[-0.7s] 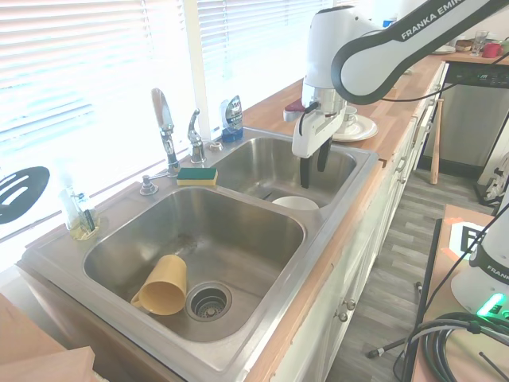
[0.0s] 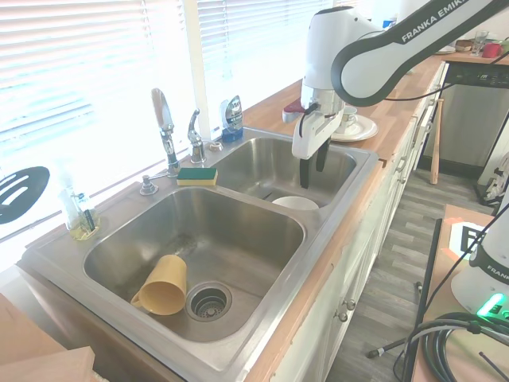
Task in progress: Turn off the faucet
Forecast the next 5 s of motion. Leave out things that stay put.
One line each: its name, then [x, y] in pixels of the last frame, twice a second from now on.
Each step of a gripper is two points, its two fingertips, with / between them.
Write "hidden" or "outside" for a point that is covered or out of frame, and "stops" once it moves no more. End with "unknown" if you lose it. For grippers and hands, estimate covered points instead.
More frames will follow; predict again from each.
chrome faucet handle: [193, 127] [193, 127] [193, 127] [193, 127] [193, 127] [193, 127] [193, 127] [195, 128] [201, 133] stops
robot gripper: [305, 188]/[320, 171] [302, 181]/[312, 170] [299, 174]/[304, 169] [279, 155]/[282, 154] [237, 127]/[240, 125] [205, 110]/[208, 108] [194, 110]/[197, 108] [193, 116]/[196, 114] [200, 125]/[203, 124] [216, 135]/[218, 133] [237, 144]/[239, 143]

